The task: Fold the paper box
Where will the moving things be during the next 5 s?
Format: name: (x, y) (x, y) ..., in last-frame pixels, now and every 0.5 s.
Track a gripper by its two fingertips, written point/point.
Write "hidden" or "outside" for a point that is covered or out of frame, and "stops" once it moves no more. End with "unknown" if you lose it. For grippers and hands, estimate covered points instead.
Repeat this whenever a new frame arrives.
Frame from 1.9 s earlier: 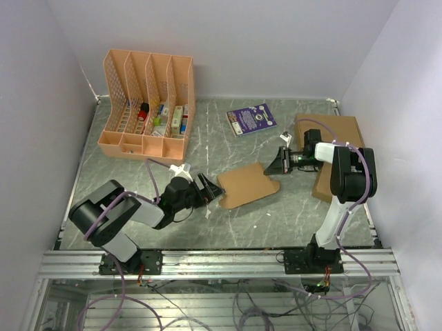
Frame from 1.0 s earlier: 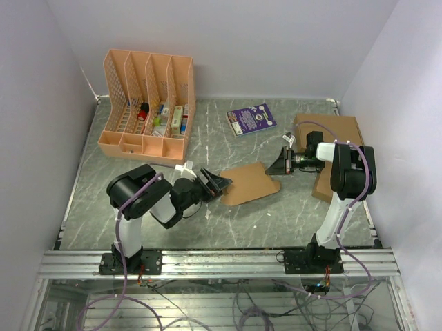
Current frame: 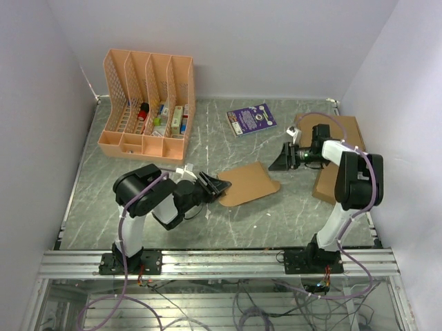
brown cardboard box with flap: (247, 184) (248, 168) (256, 152) (259, 152) (260, 152) (259, 153) (258, 152) (258, 152) (258, 151) (257, 149) (256, 145)
robot's left gripper: (227, 189)/(231, 184) (227, 176)/(230, 170) (237, 158)/(240, 151) (239, 159)/(242, 152) (239, 161)/(241, 154) (238, 162)/(240, 155) (237, 161)/(238, 154) (237, 161)/(238, 154) (238, 160)/(238, 153) (233, 164)/(234, 152) (211, 160)/(216, 151)
robot's right gripper: (269, 168)/(274, 167) (277, 156)/(283, 143) (282, 160)/(283, 130) (254, 175)/(247, 148) (243, 188)/(232, 166) (244, 184)/(235, 165) (259, 179)/(252, 161) (258, 169)/(252, 155) (256, 162)/(254, 155) (256, 162)/(255, 155) (259, 163)/(259, 155)

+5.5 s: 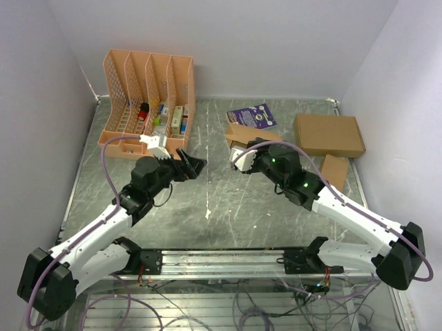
brown cardboard box with flap: (254, 141) (250, 152) (247, 162) (247, 172) (245, 177) (246, 180) (247, 181) (247, 182) (247, 183) (247, 183) (237, 186)
robot's left gripper: (189, 162)/(204, 160) (188, 166)/(202, 165) (188, 169)/(202, 167) (193, 176)/(205, 173) (196, 180)/(207, 176) (209, 183)/(223, 177) (209, 183)/(224, 177) (209, 180)/(223, 175) (196, 178)/(208, 174) (207, 186)/(210, 185) (199, 183)/(203, 182)
robot's right gripper: (252, 151)/(256, 139) (246, 160)/(251, 147) (241, 170)/(246, 160) (245, 167)/(250, 164) (245, 172)/(248, 174) (245, 173)/(249, 177) (246, 173)/(256, 178) (257, 174)/(270, 171) (264, 178)/(267, 168) (260, 187)/(260, 186) (244, 203)/(244, 202)

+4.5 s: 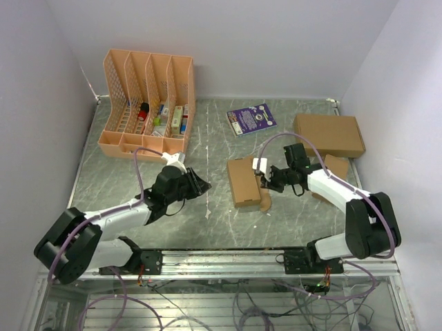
brown cardboard box with flap: (247, 183) (237, 186) (227, 189) (227, 189) (227, 189) (228, 190) stops
robot's left gripper: (206, 186)/(210, 185) (200, 183)/(203, 182) (194, 182)/(200, 180) (205, 169)/(215, 169) (203, 177)/(211, 177) (210, 186)/(216, 185) (204, 184)/(217, 183) (219, 163)/(232, 164) (225, 163)/(236, 165) (221, 145)/(235, 148) (215, 160)/(230, 162)
robot's right gripper: (261, 187)/(261, 186) (245, 202)/(245, 202) (228, 205)/(228, 203) (239, 202)/(239, 201) (229, 209)/(228, 209) (226, 206)/(226, 205) (232, 205)/(232, 204) (252, 183)/(252, 182) (255, 177)/(255, 175) (260, 176)/(266, 166) (260, 178)/(267, 176)

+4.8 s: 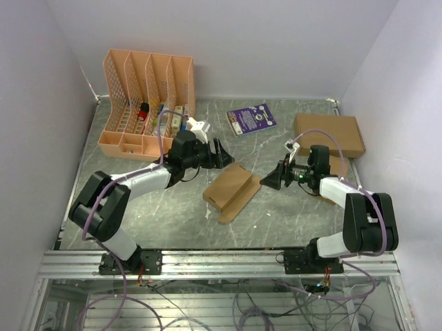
robot's left gripper: (221, 159)/(234, 161) (203, 178)/(203, 178) (195, 204)/(195, 204) (204, 194)/(204, 194) (203, 175)/(203, 175) (193, 159)/(195, 159) (175, 188)/(189, 187) (164, 183)/(179, 180) (180, 187)/(187, 187) (209, 196)/(209, 196) (214, 187)/(214, 187)
robot's right gripper: (260, 181)/(267, 175) (263, 167)/(263, 167) (252, 166)/(252, 166) (252, 174)/(252, 173) (257, 185)/(258, 184) (267, 187)/(267, 184) (226, 218)/(225, 217) (208, 199)/(208, 197) (215, 186)/(214, 181) (260, 161)/(260, 160) (257, 169)/(257, 168)

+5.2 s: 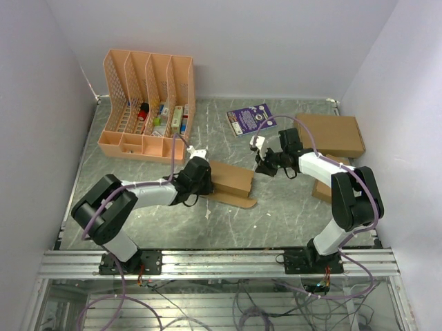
brown cardboard box with flap: (229, 183) (227, 177) stops
robot's left gripper: (214, 187)/(214, 187) (212, 175)/(212, 175) (212, 183)/(215, 184) (216, 188)/(219, 191) (226, 201)/(226, 201) (231, 197)/(231, 197) (236, 193)/(236, 193) (230, 195)/(230, 195) (219, 193)/(231, 203) (230, 205)/(240, 223) (234, 195)/(241, 209)
robot's right gripper: (256, 171)/(256, 170) (255, 179)/(255, 178) (257, 172)/(257, 169) (255, 180)/(254, 174) (259, 170)/(259, 169) (255, 172)/(255, 172) (251, 175)/(251, 175) (257, 168)/(258, 167) (257, 171)/(258, 165) (256, 176)/(256, 168) (256, 176)/(256, 168)

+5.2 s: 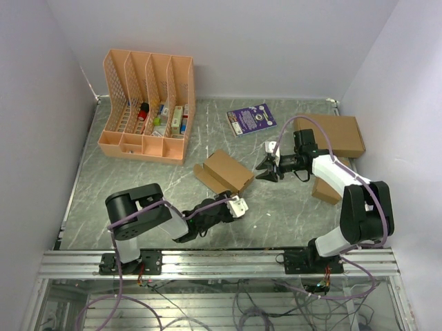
robot's left gripper: (236, 194)/(242, 206) (237, 200)/(242, 210) (237, 200)/(241, 208) (236, 198)/(240, 206) (234, 199)/(238, 206) (233, 198)/(238, 207) (238, 194)/(245, 204) (243, 188)/(253, 200) (239, 182)/(250, 195) (233, 182)/(245, 195) (230, 181)/(243, 194)
robot's right gripper: (256, 177)/(256, 169) (255, 178)/(255, 171) (255, 179)/(255, 171) (254, 178)/(254, 171) (248, 173)/(250, 168) (248, 172)/(250, 168) (250, 168)/(253, 163) (251, 165)/(254, 159) stops

